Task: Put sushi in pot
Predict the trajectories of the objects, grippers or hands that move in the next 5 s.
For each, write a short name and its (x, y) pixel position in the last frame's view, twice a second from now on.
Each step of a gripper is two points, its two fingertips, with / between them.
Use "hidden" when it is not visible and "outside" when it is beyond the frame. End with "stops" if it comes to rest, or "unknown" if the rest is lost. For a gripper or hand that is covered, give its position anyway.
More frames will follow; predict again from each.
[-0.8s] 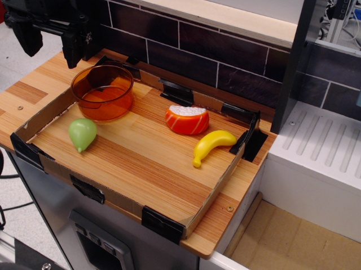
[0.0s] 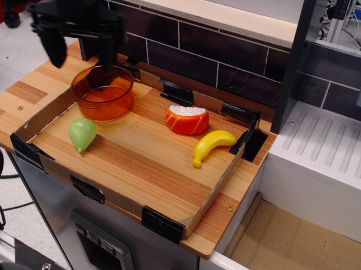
orange and white salmon sushi: (187, 120) (187, 120) (187, 120) (187, 120) (187, 120) (184, 111) (180, 102) (115, 45) (99, 58) (103, 85) (107, 92)
black robot gripper: (58, 67)/(106, 72) (107, 86)/(150, 71) (148, 105)/(175, 78) (165, 118)/(186, 92) (182, 131)/(198, 107) (178, 123)/(193, 100) (174, 115)/(189, 94) (106, 59)/(125, 38) (92, 72)/(110, 52) (93, 90)/(115, 69) (91, 77)/(117, 54)

